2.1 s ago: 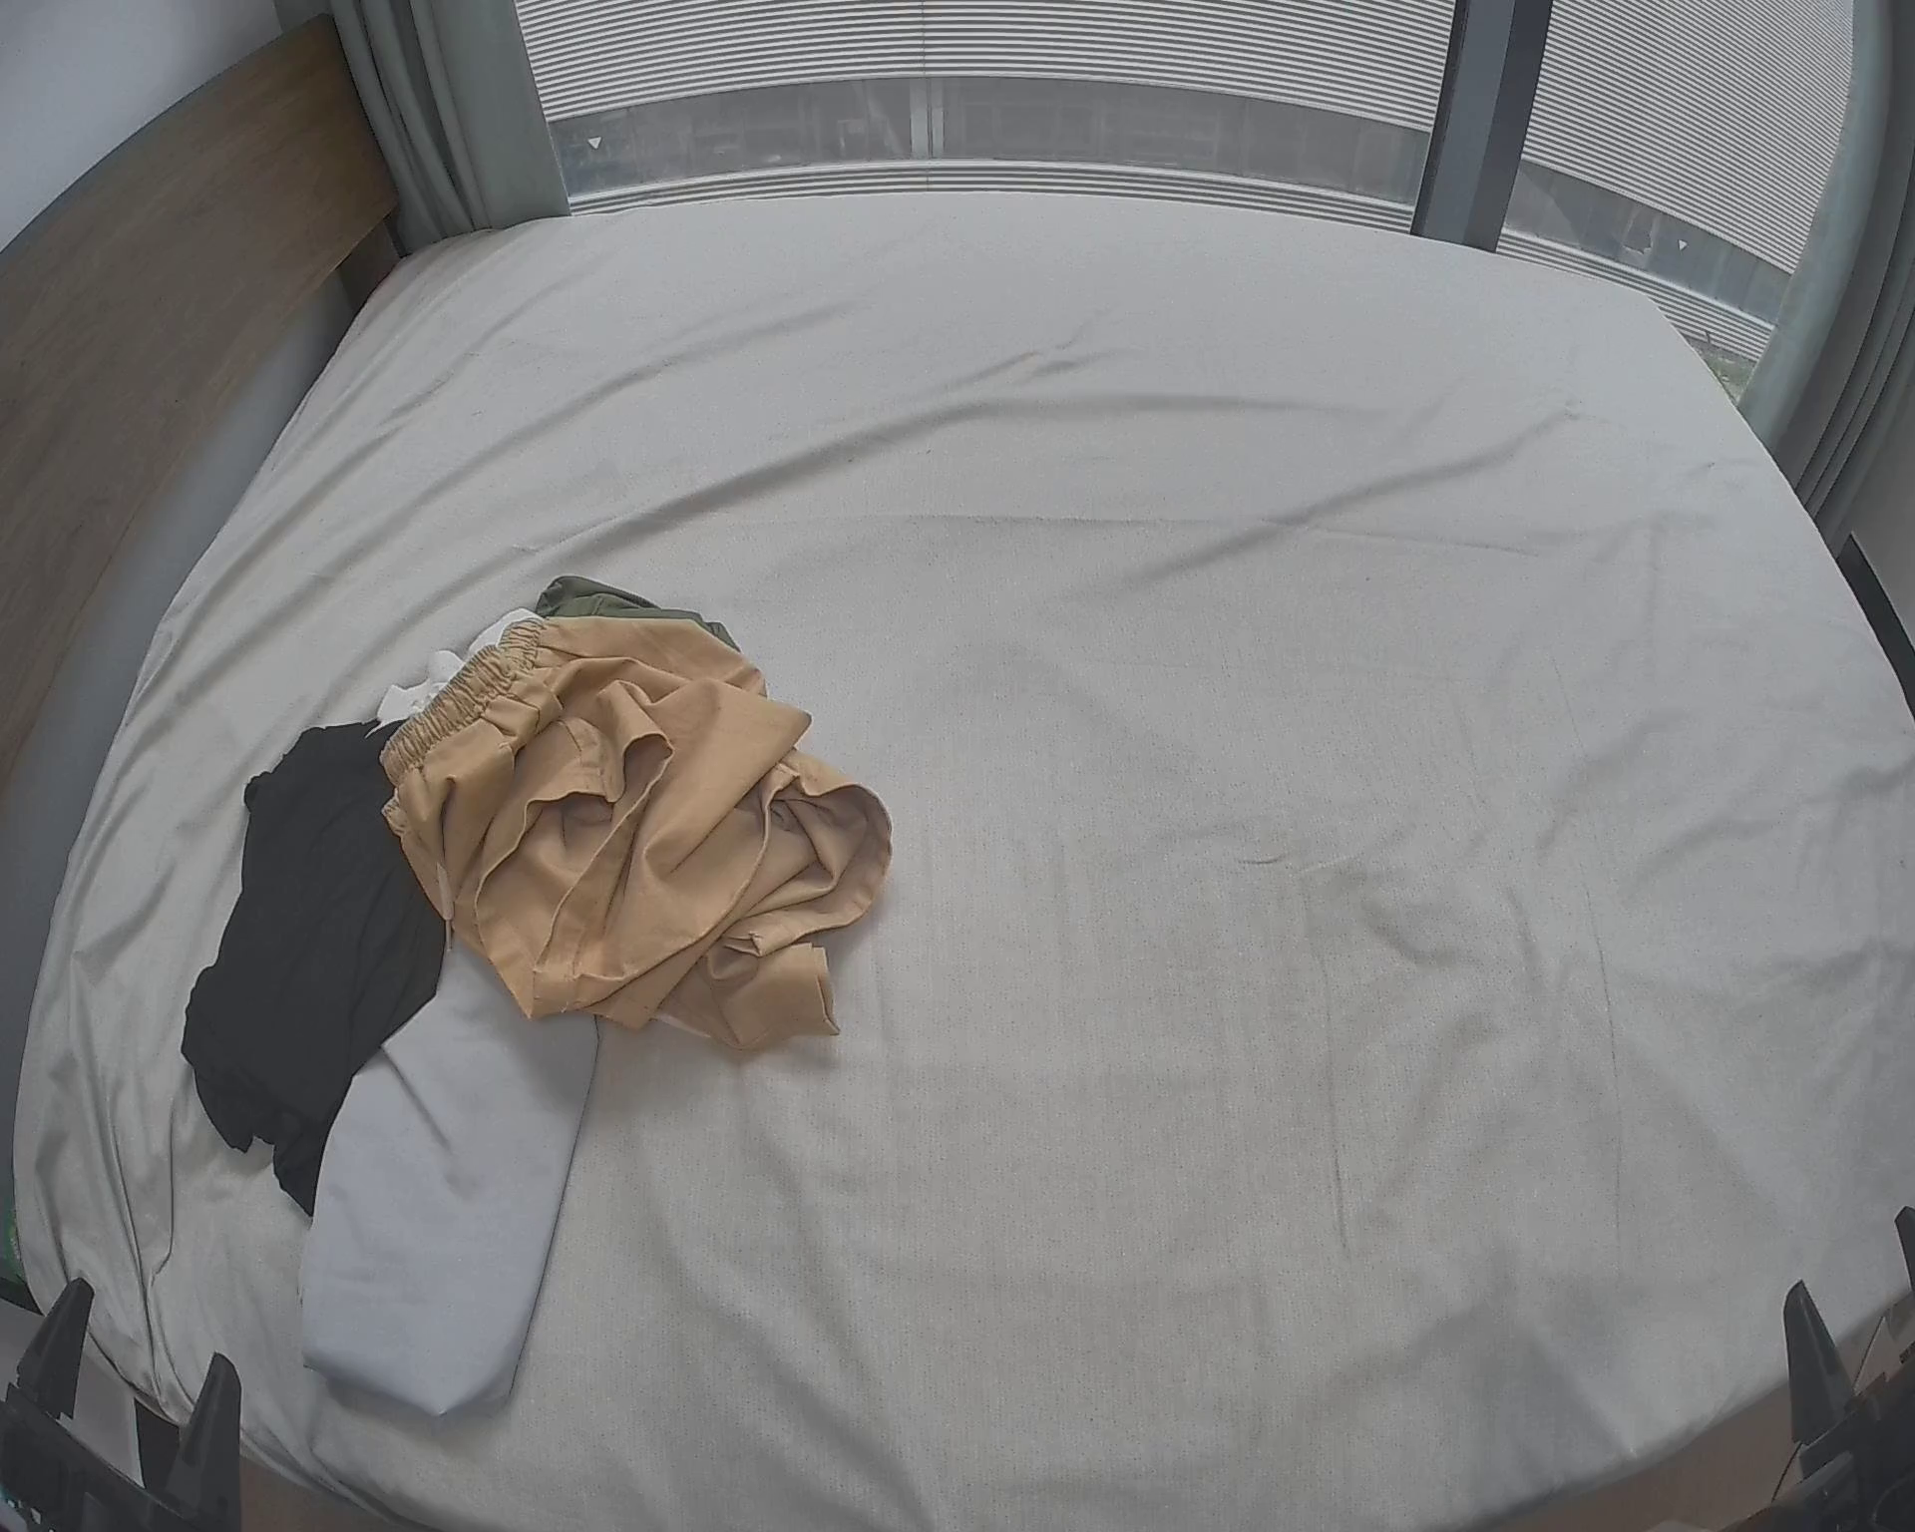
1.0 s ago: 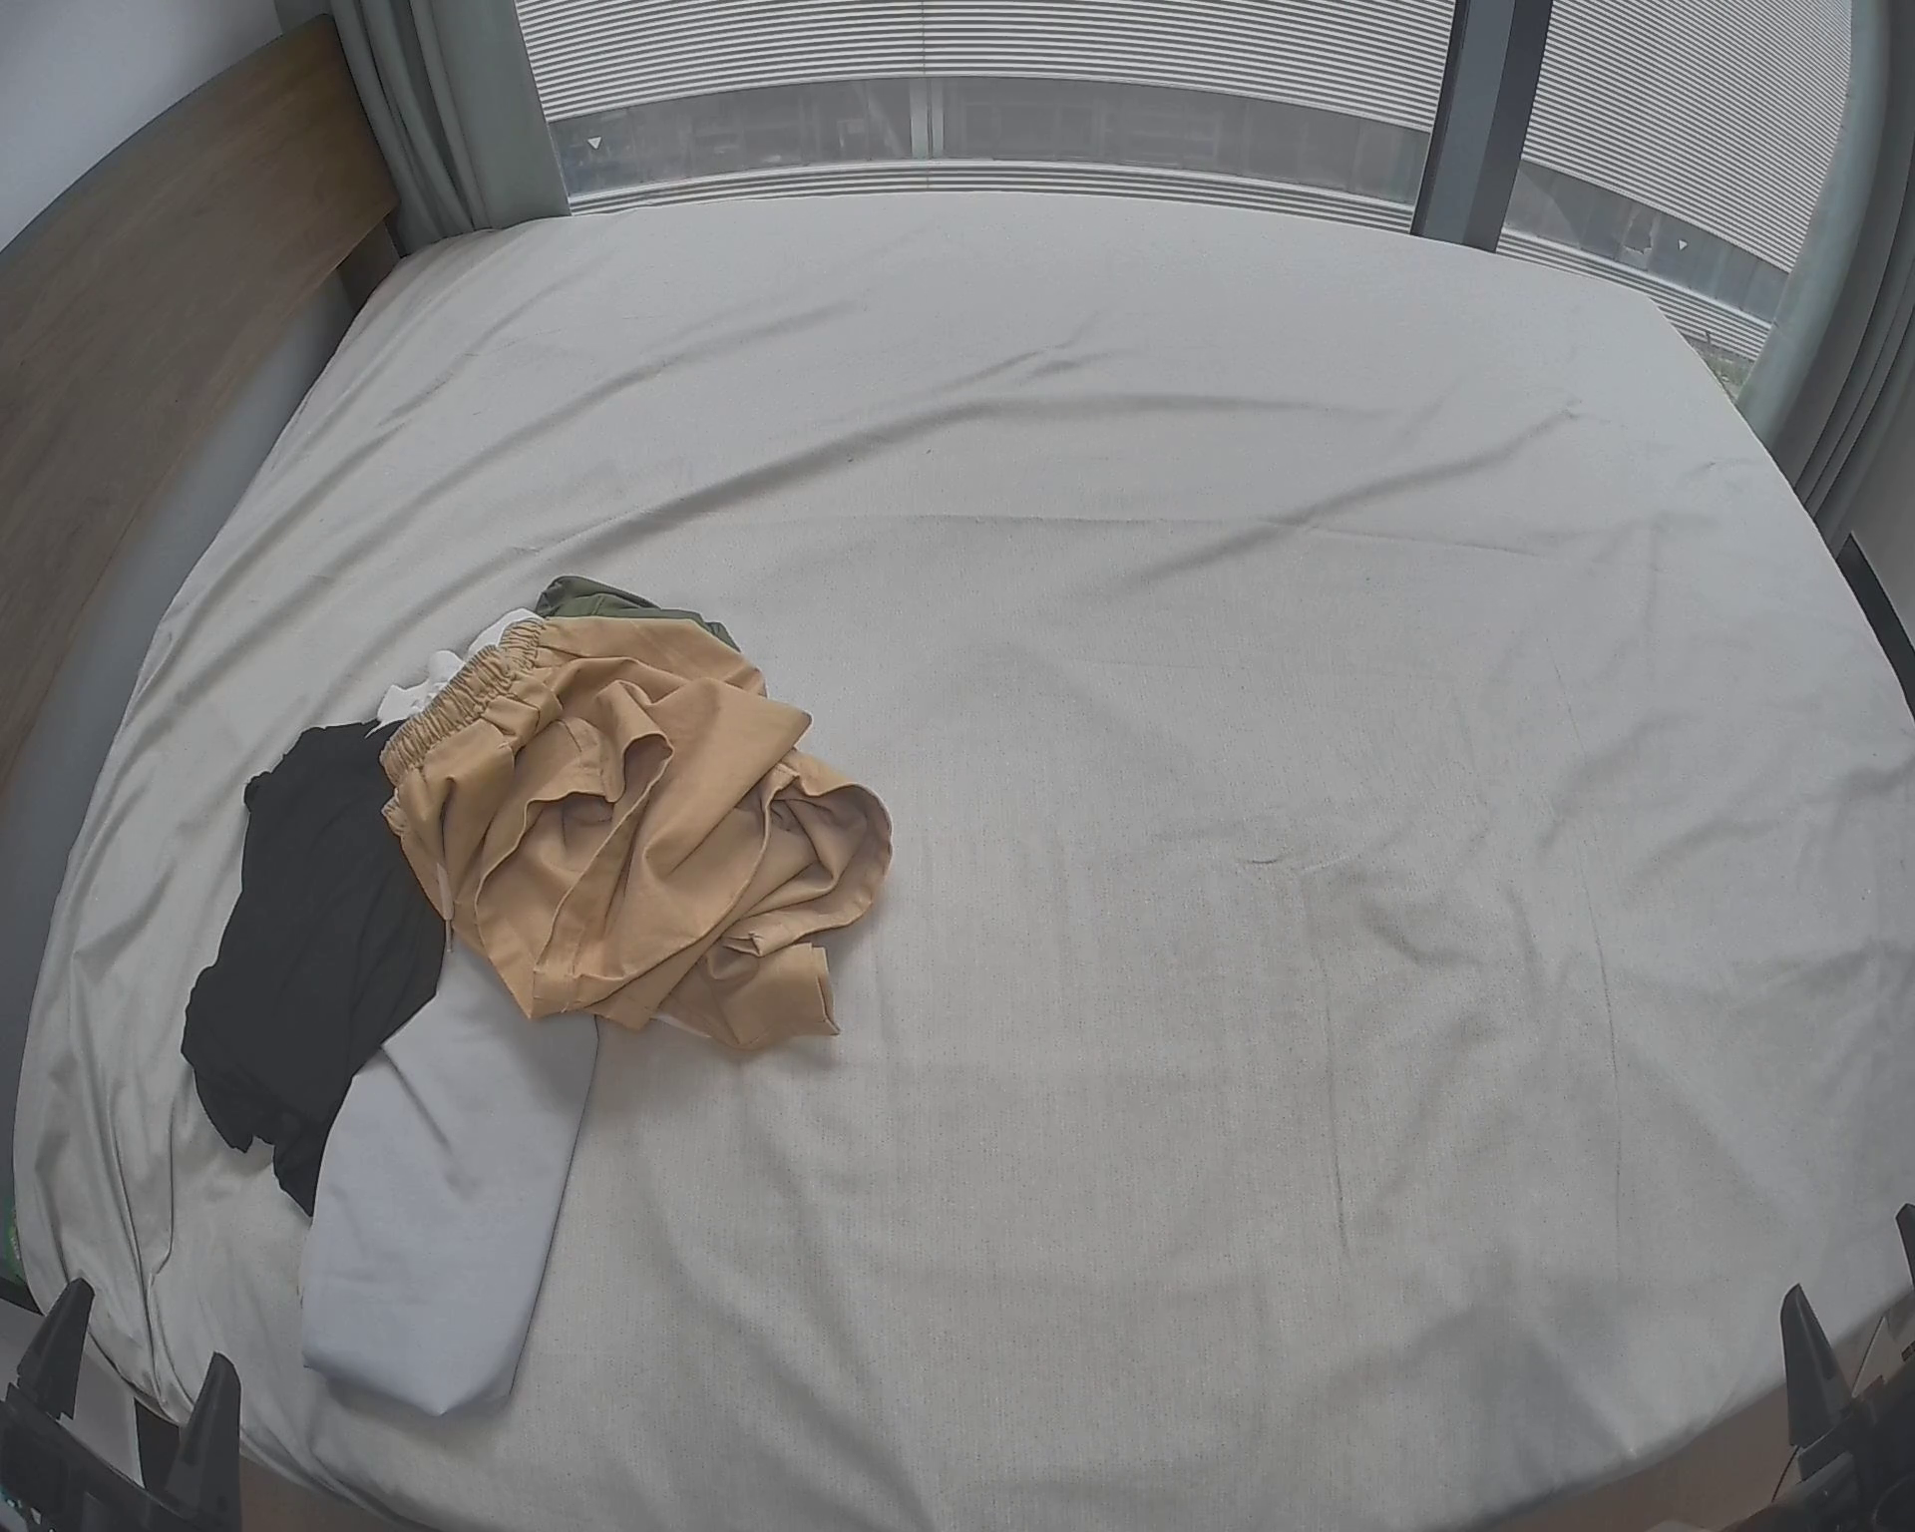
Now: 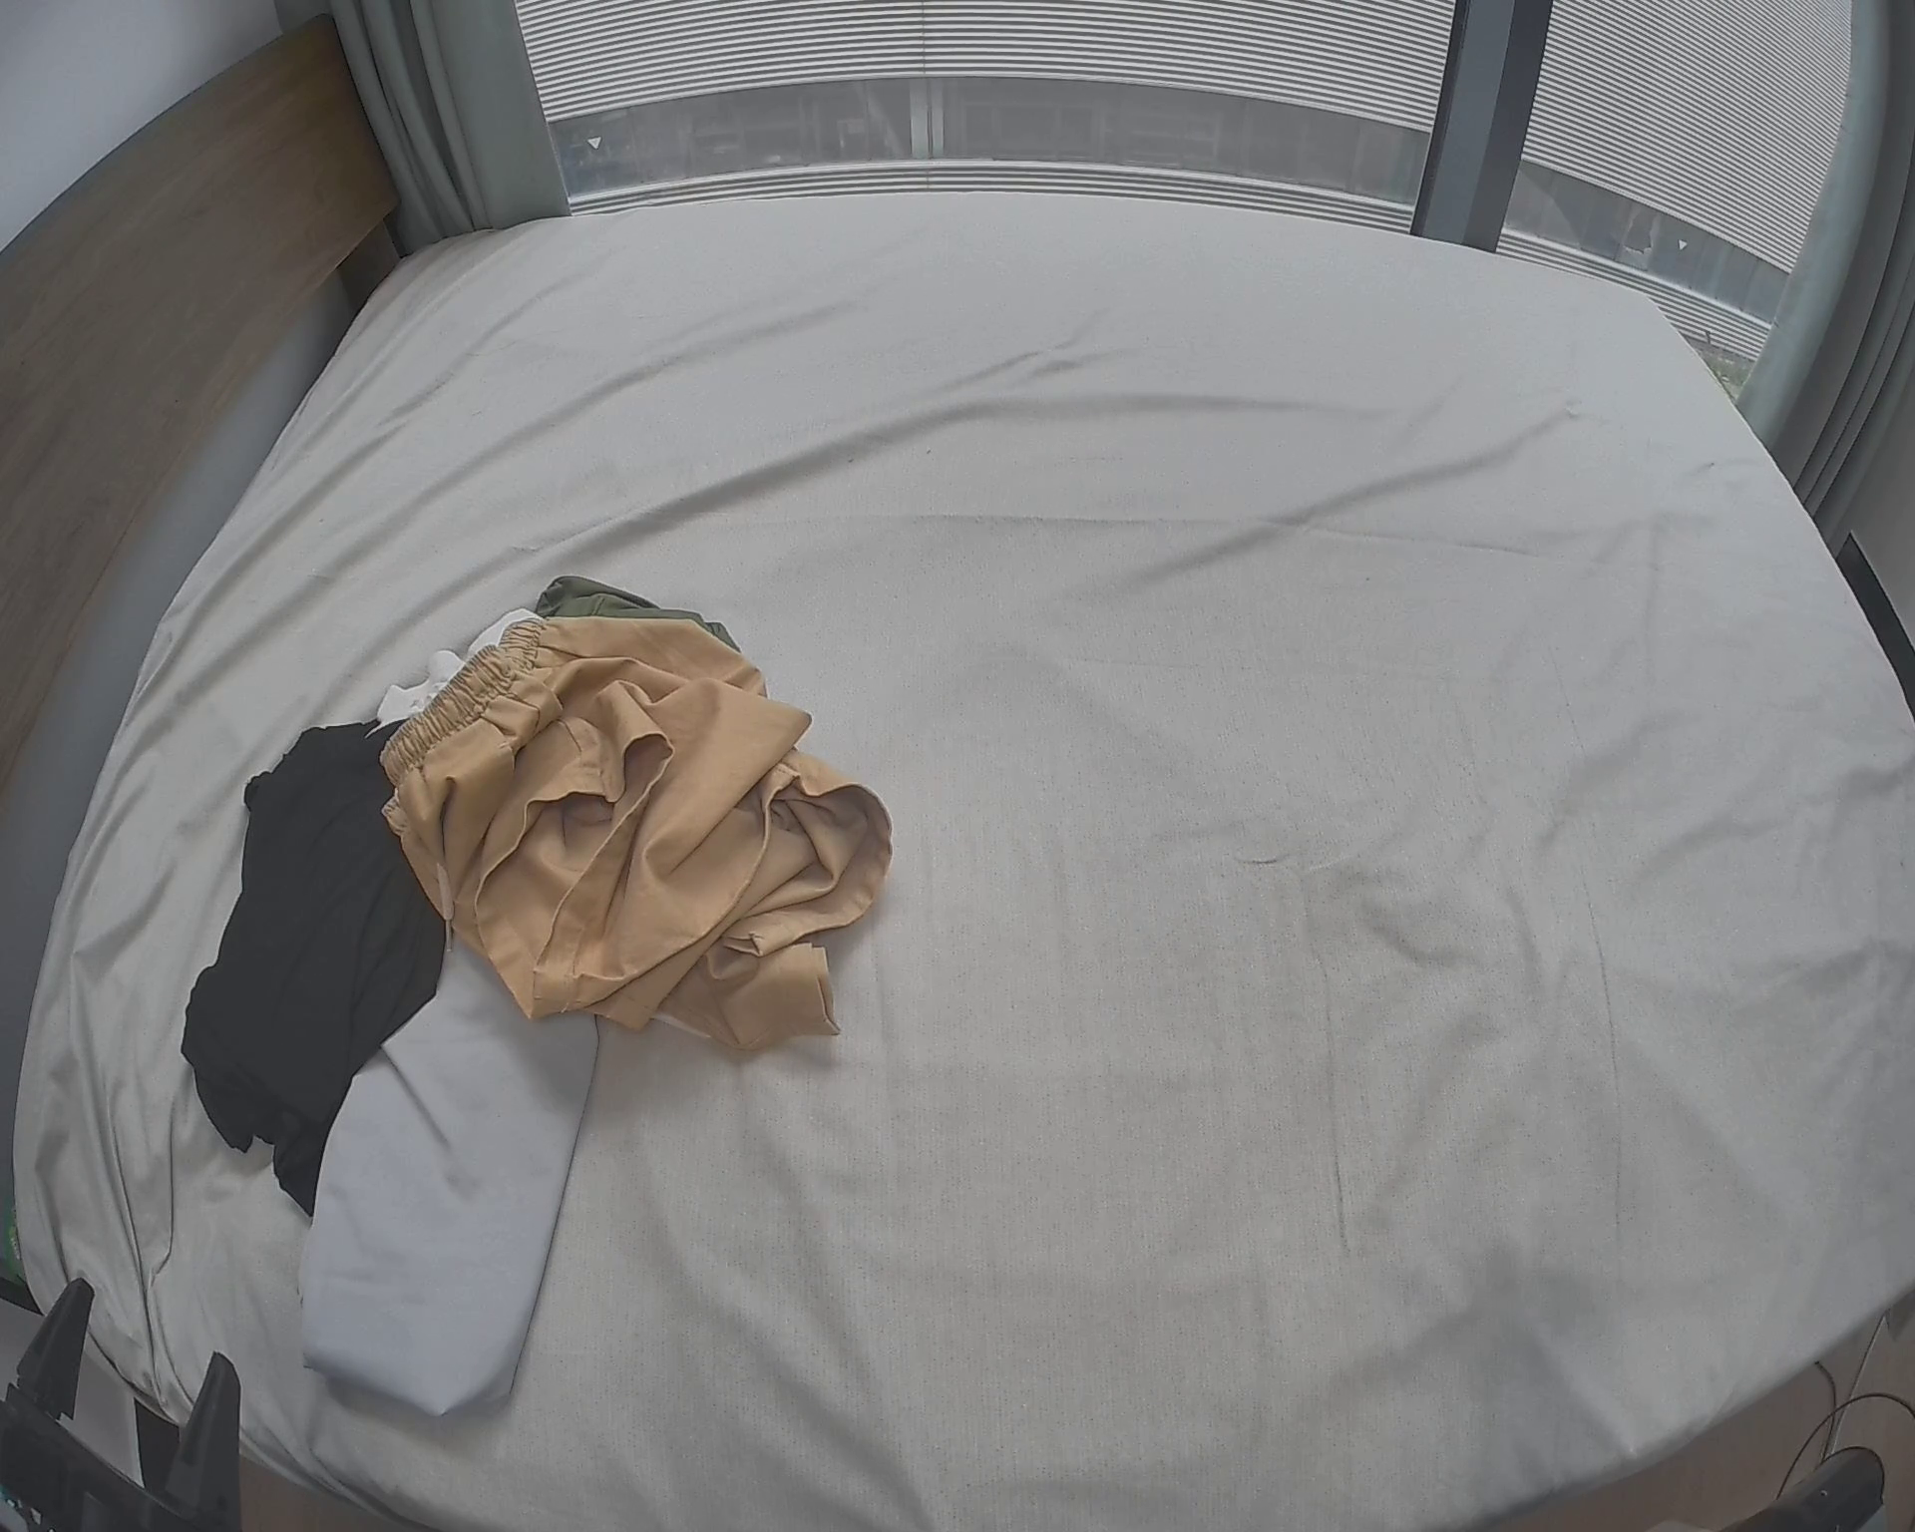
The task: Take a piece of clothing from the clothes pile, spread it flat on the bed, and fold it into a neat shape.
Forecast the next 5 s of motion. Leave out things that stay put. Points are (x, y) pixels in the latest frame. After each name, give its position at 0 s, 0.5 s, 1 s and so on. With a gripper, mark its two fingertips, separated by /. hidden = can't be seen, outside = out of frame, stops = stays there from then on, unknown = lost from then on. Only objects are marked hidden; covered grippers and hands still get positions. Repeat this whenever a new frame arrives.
robot's right gripper: outside outside (1818, 811)/(1850, 820) (1649, 790)/(1712, 802) (1477, 782)/(1566, 797) (1275, 831)/(1395, 837) (1111, 862)/(1252, 859) (966, 941)/(1122, 923) (845, 970)/(1002, 947) (764, 1007)/(917, 980) (730, 1033)/(876, 1005)

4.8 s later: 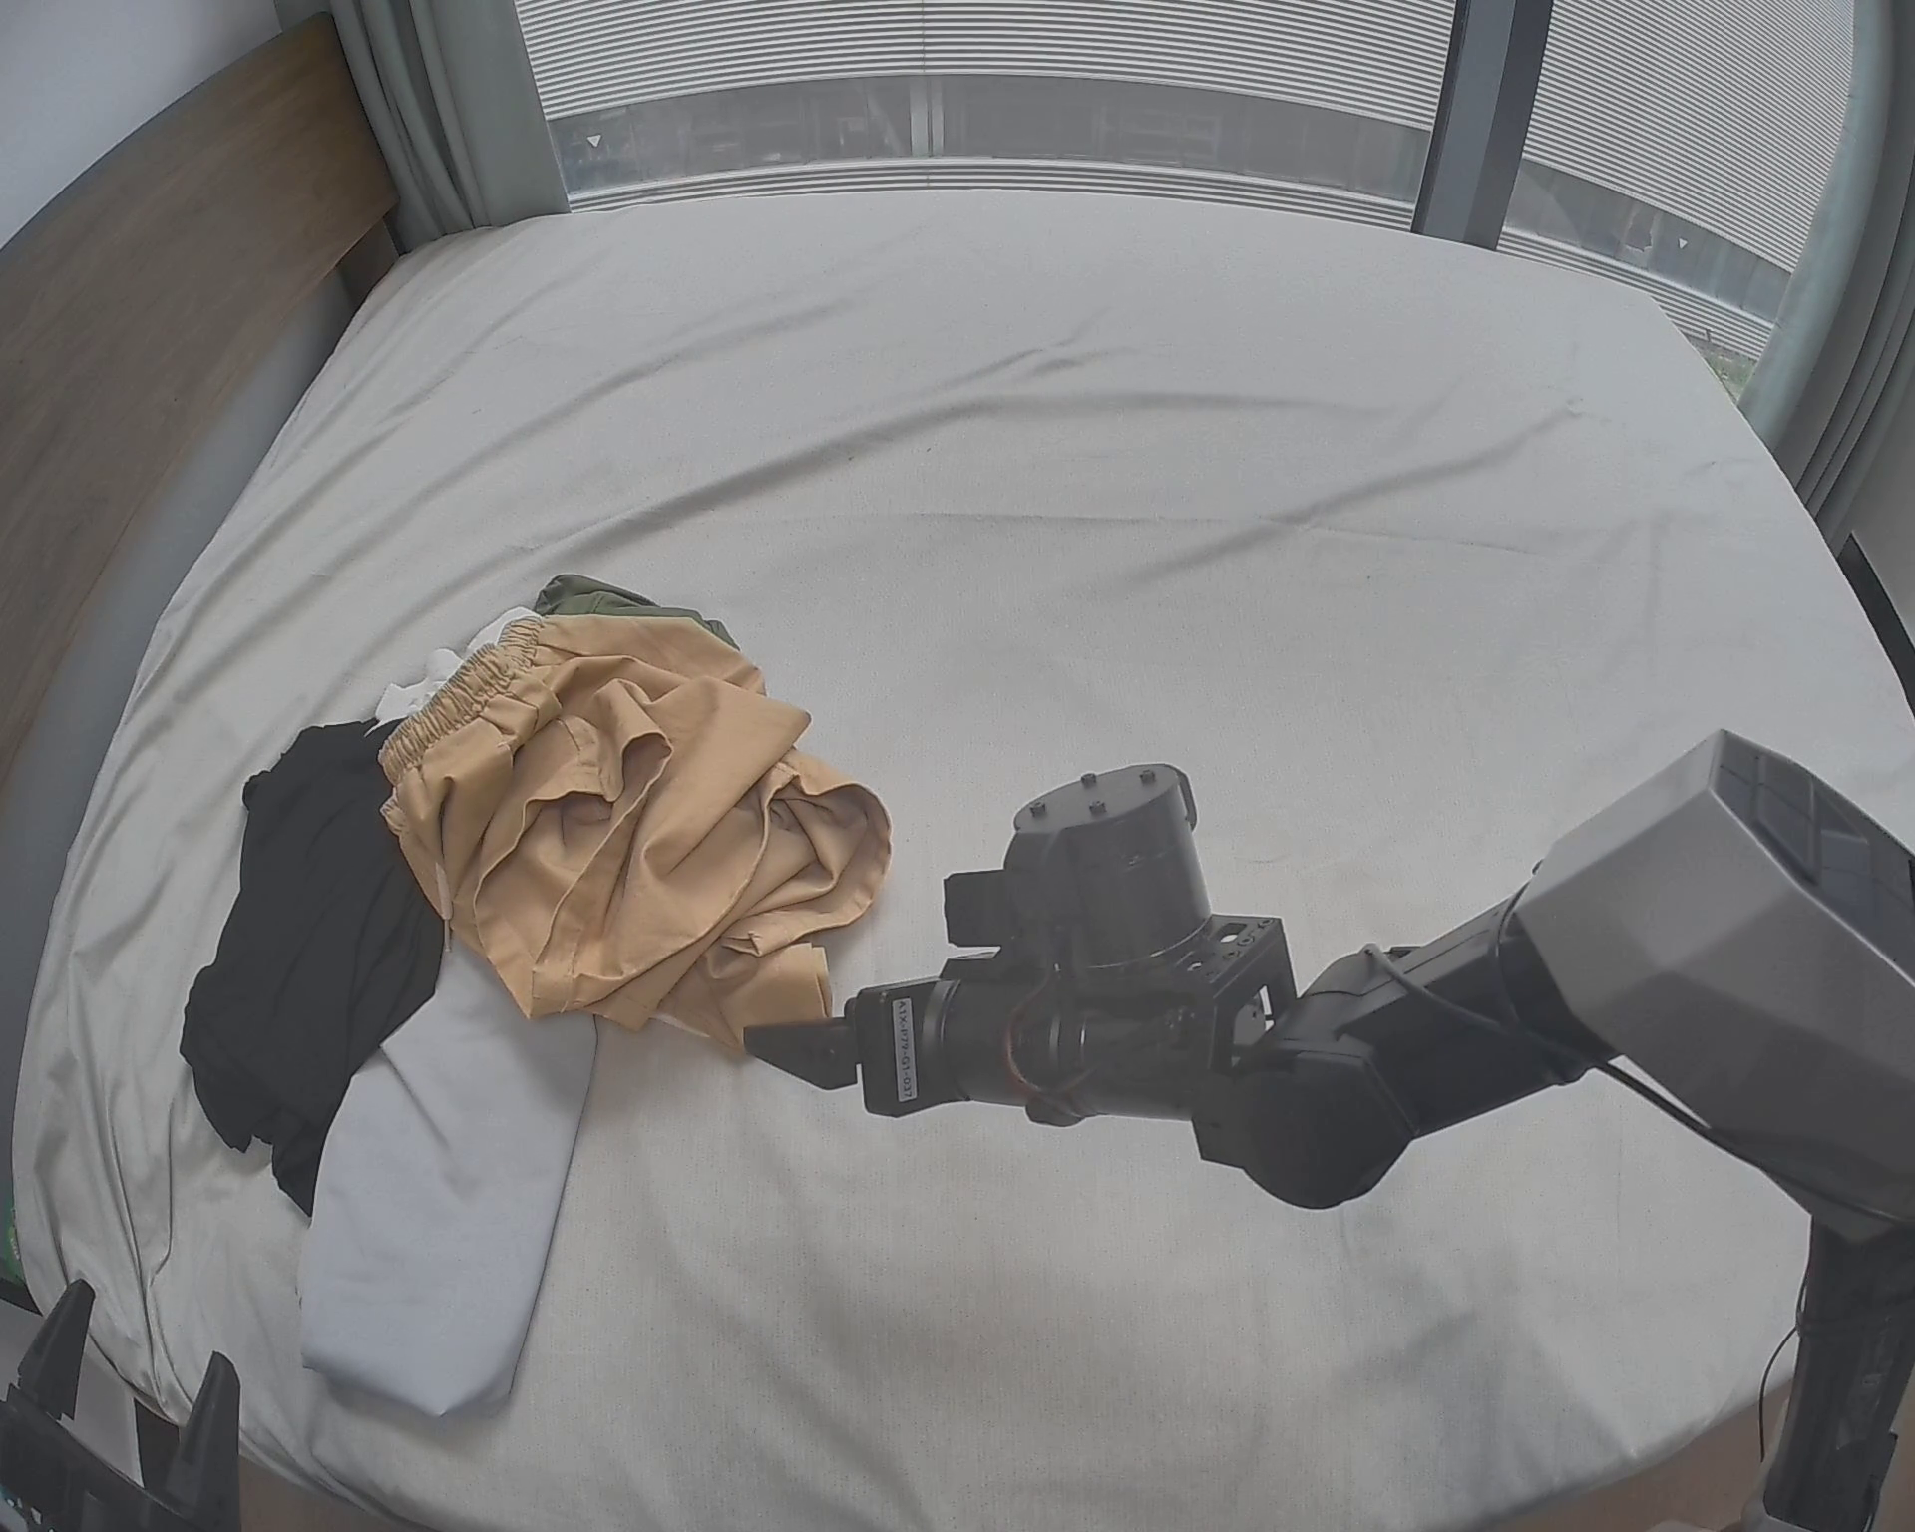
tan shorts: (637, 829) (637, 829) (637, 829) (637, 829) (644, 841) (654, 856) (672, 872) (693, 892) (730, 924) (780, 977) (835, 1045)
robot's right gripper: (745, 1026)/(893, 998) (722, 1048)/(863, 1021) (692, 1016)/(830, 991) (720, 1022)/(804, 1006) (785, 1044)/(793, 1042) (857, 1101)/(866, 1099) (912, 1135)/(921, 1133) (985, 1167)/(993, 1165) (1041, 1215)/(1050, 1212) (1058, 1307)/(1066, 1304) (1127, 1385)/(1135, 1380)

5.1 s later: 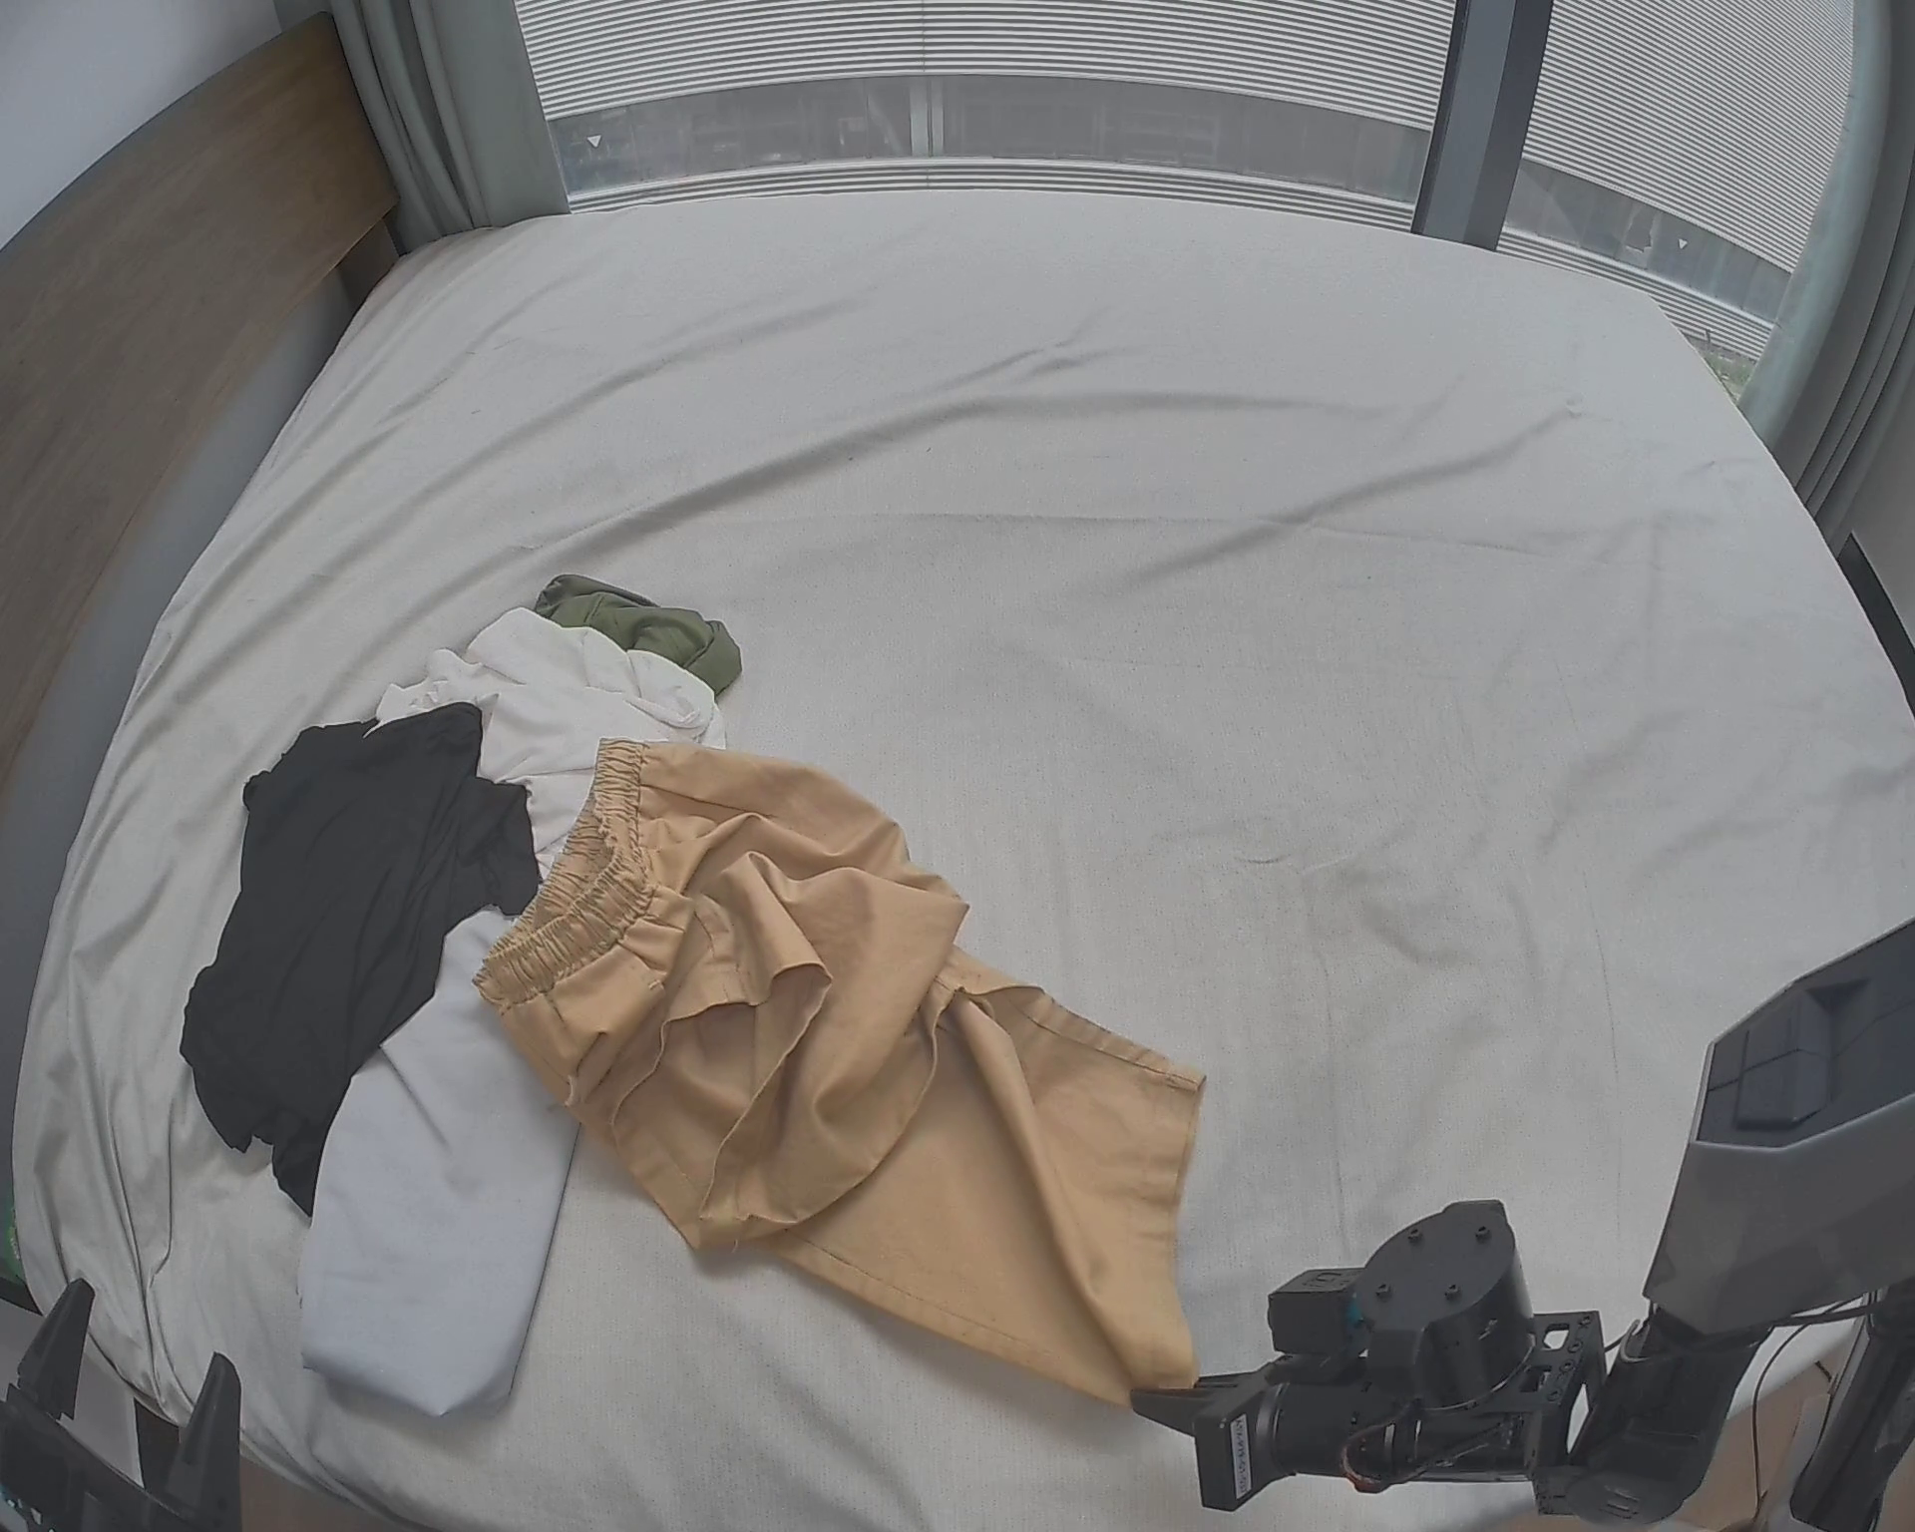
tan shorts: (847, 1059) (882, 1092) (898, 1098) (941, 1114) (995, 1132) (1042, 1149) (1075, 1162) (1094, 1169) stops
robot's right gripper: (1140, 1394)/(1148, 1390) (1212, 1418)/(1219, 1414) (1268, 1374)/(1276, 1370) (1349, 1344)/(1356, 1341) (1438, 1316)/(1445, 1313) (1486, 1297)/(1494, 1295) (1529, 1293)/(1535, 1292) (1545, 1290)/(1552, 1288) (1548, 1294)/(1555, 1293) (1538, 1308)/(1554, 1304) (1500, 1255)/(1607, 1234)

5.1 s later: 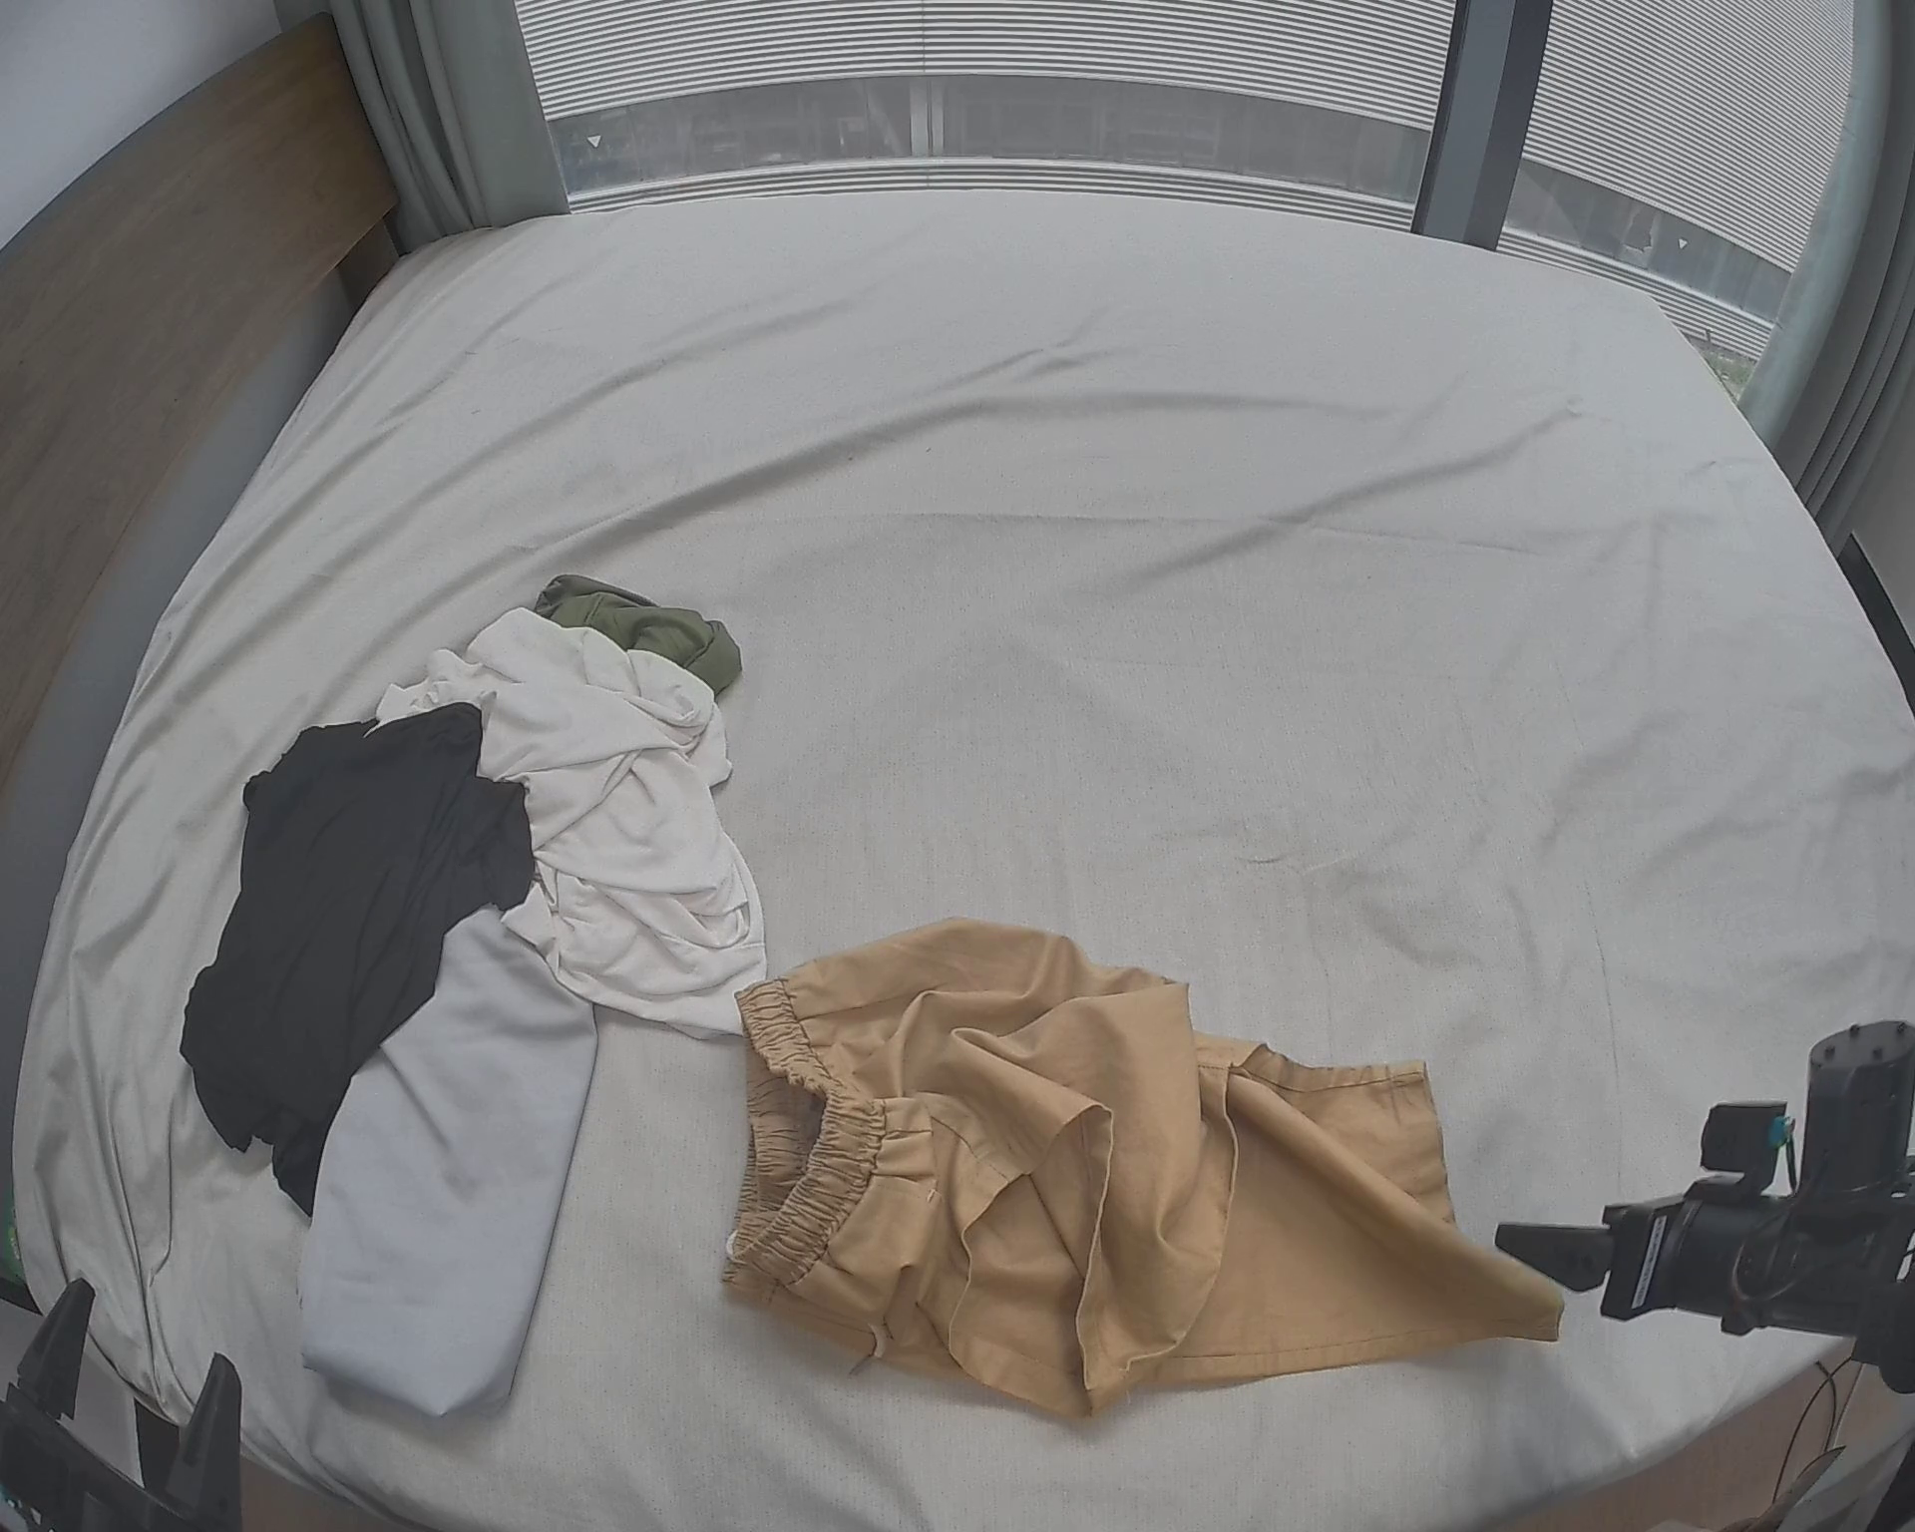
robot's left gripper: (87, 1282)/(219, 1358) (91, 1283)/(225, 1363) (92, 1282)/(231, 1368) outside/(10, 1215) (137, 1029)/(174, 1152) (368, 946)/(404, 1048) (462, 1013)/(534, 1113) (471, 1020)/(546, 1112) (499, 1003)/(578, 1090) (517, 1024)/(596, 1111) (519, 1023)/(599, 1112)
robot's right gripper: (1506, 1203)/(1609, 1183) (1505, 988)/(1577, 956) (1482, 998)/(1548, 961) (1459, 1017)/(1530, 983) (1441, 1042)/(1513, 1005) (1356, 1137)/(1430, 1075) (1214, 1181)/(1312, 1108) (995, 1143)/(1122, 1096) (954, 1145)/(1083, 1108) (961, 1107)/(1091, 1081) (1021, 1091)/(1027, 1090)

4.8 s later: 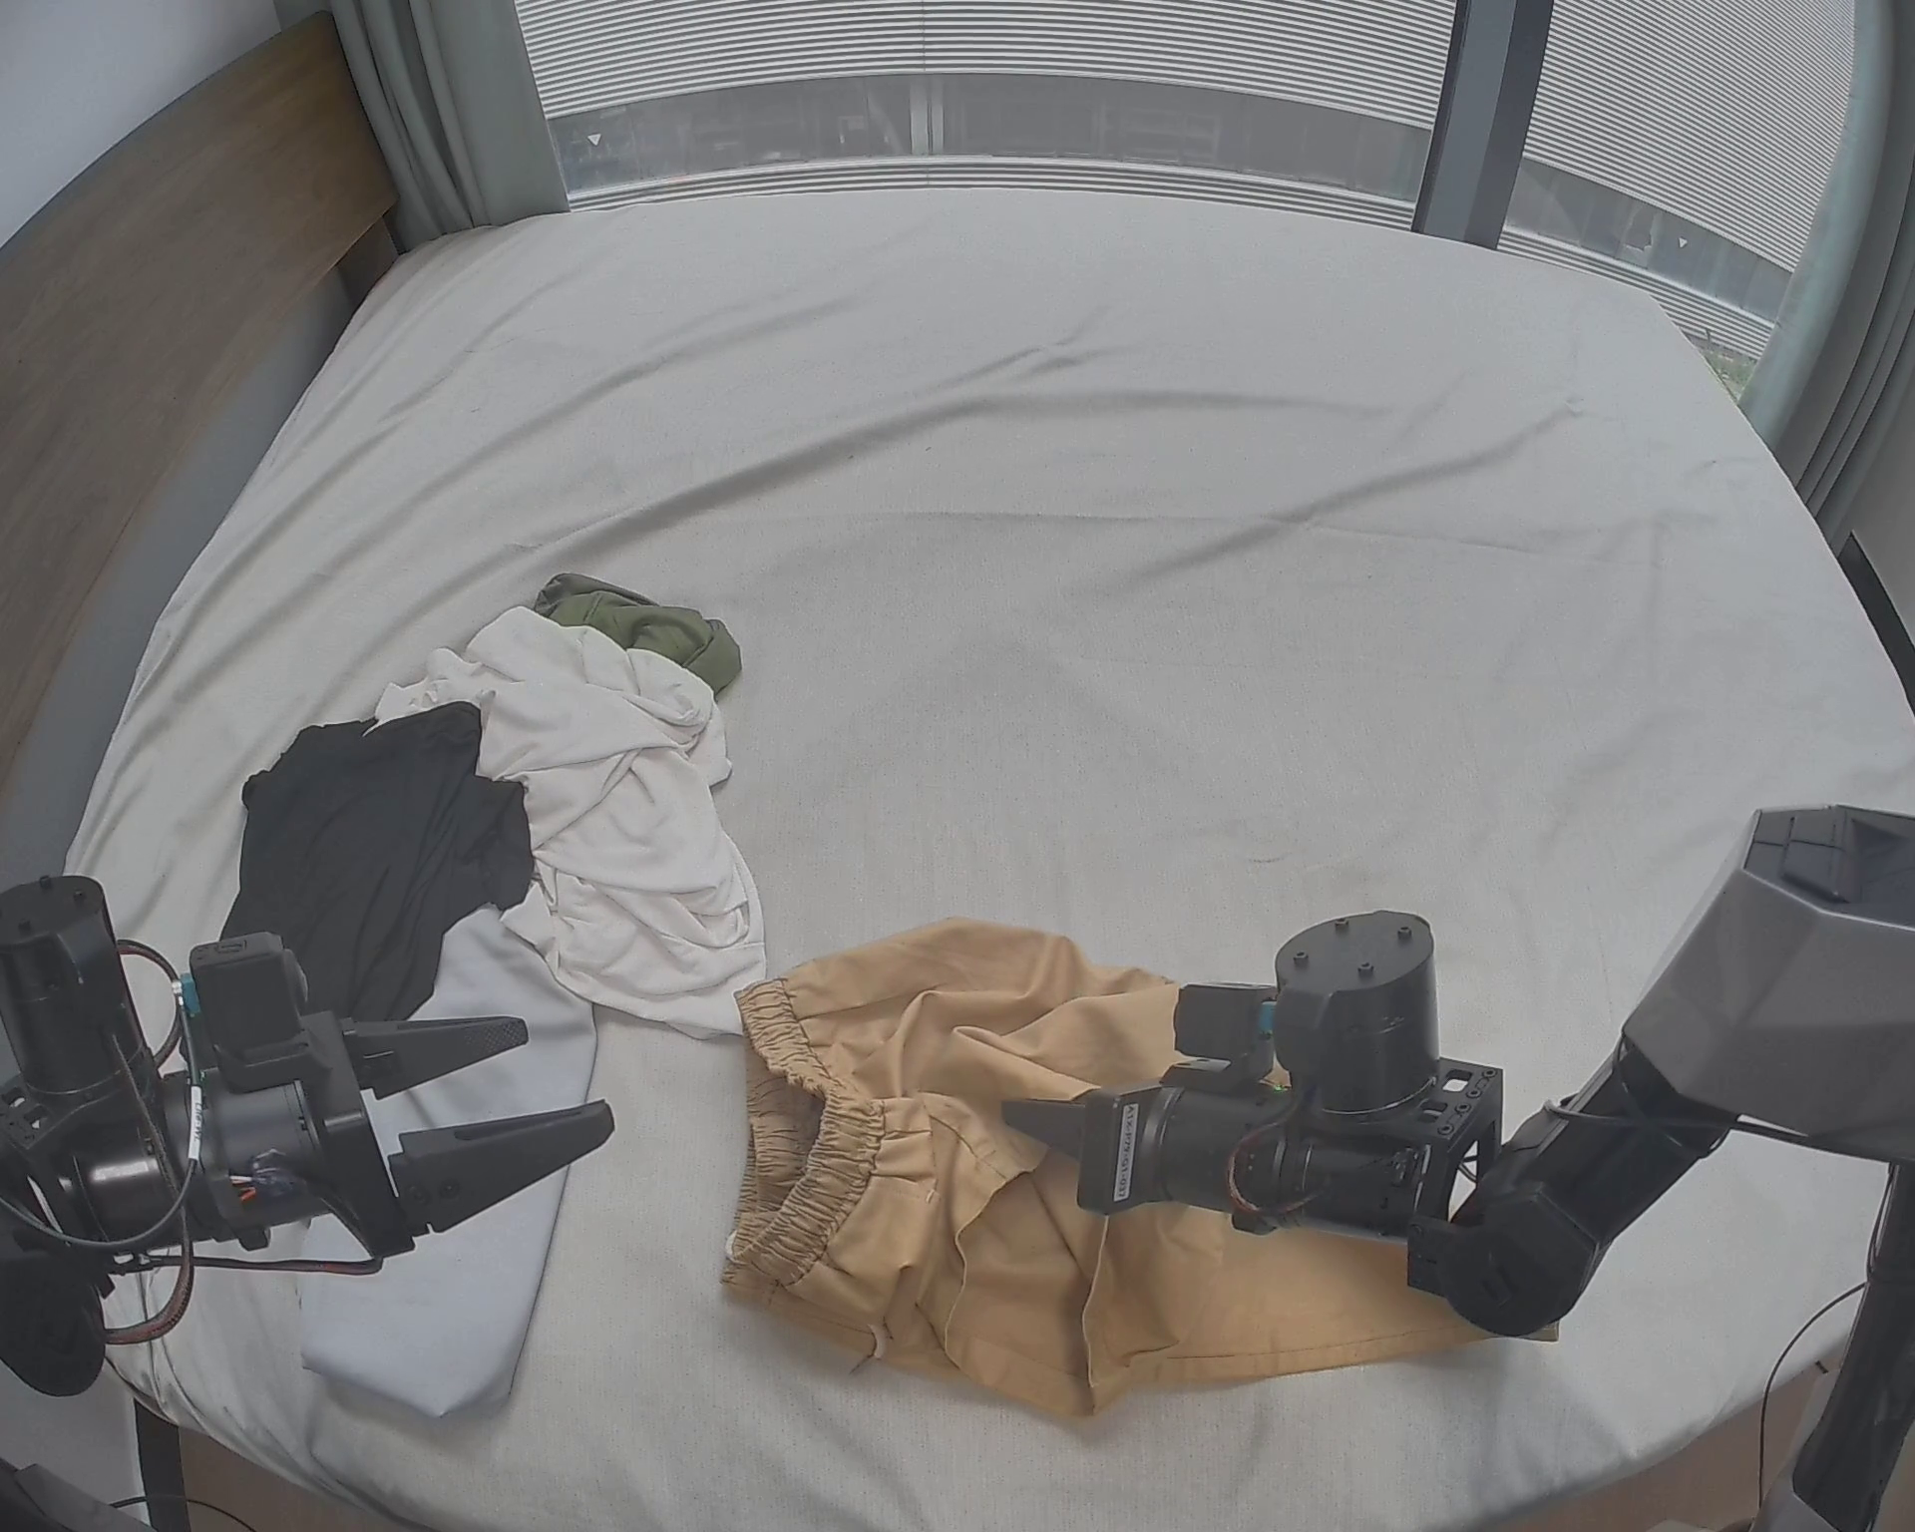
robot's right gripper: (1012, 1094)/(1032, 1091) (1062, 1072)/(1068, 1071) (1236, 1012)/(1241, 1012) (1235, 988)/(1240, 989) (1244, 1014)/(1249, 1014) (1187, 1006)/(1295, 1018) (1192, 1016)/(1305, 1025) (1159, 1083)/(1277, 1082) (1084, 1096)/(1201, 1116) (1027, 1067)/(1141, 1087) (1029, 1055)/(1125, 1075)

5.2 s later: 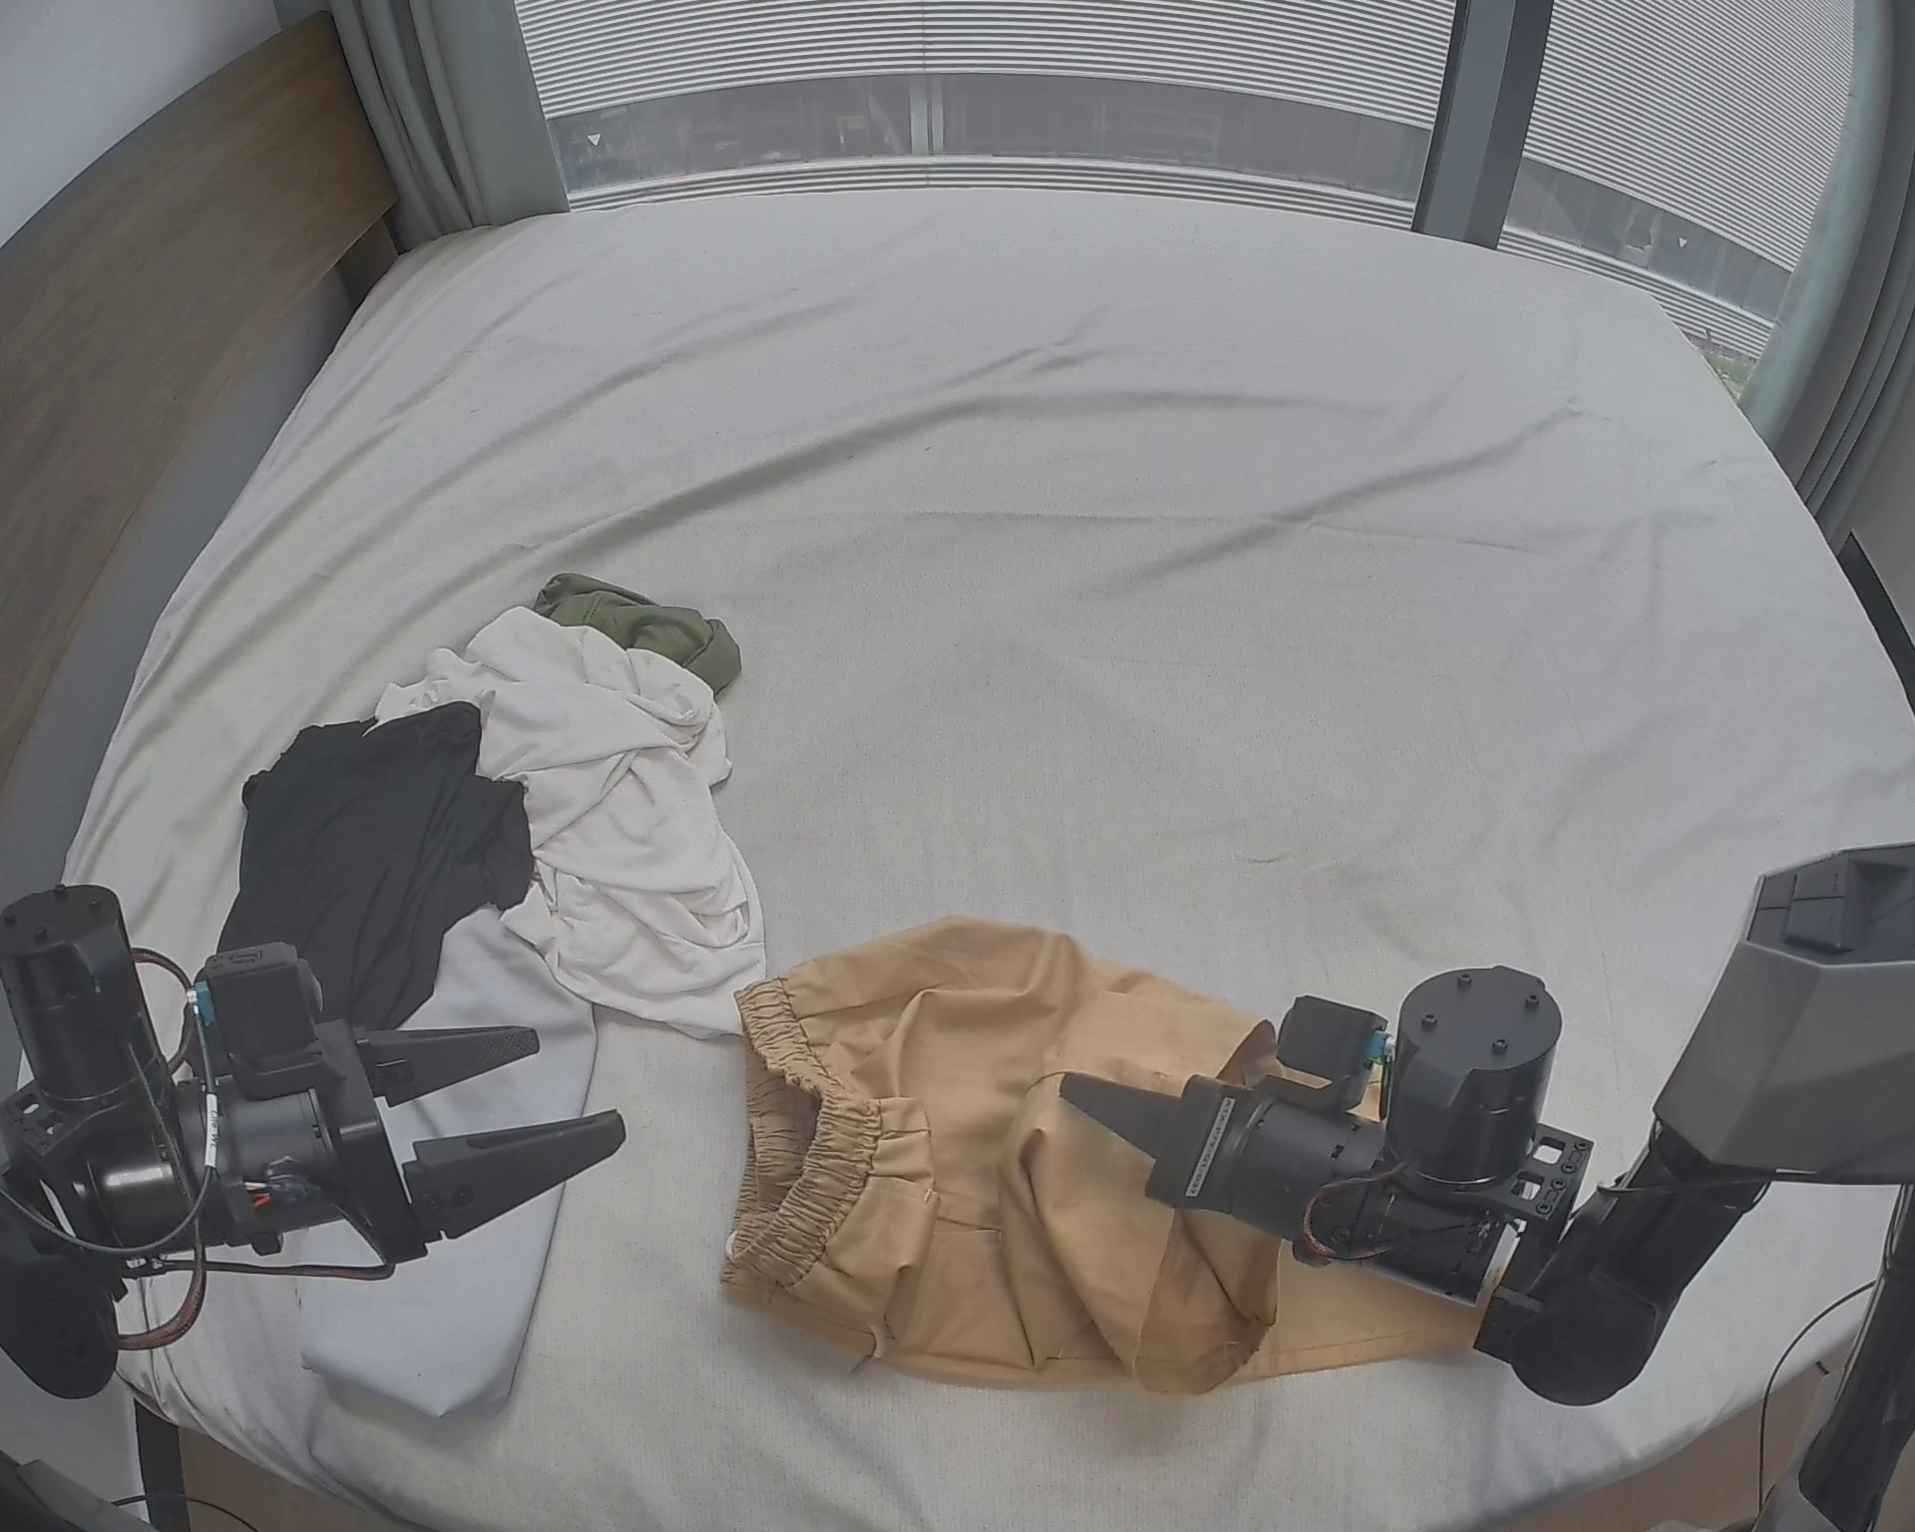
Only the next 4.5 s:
robot's left gripper: (531, 1035)/(610, 1124) (537, 1042)/(616, 1130) (548, 1030)/(628, 1121) (542, 999)/(606, 1093) (604, 1009)/(673, 1093) (671, 1075)/(754, 1154) (723, 1113)/(810, 1191) (749, 1133)/(836, 1200) (813, 1117)/(895, 1147) (868, 1132)/(954, 1160)
robot's right gripper: (1077, 1076)/(1098, 1080) (1102, 1054)/(1108, 1055) (1210, 981)/(1215, 982) (1298, 906)/(1302, 907) (1345, 908)/(1348, 909) (1374, 897)/(1377, 898) stops

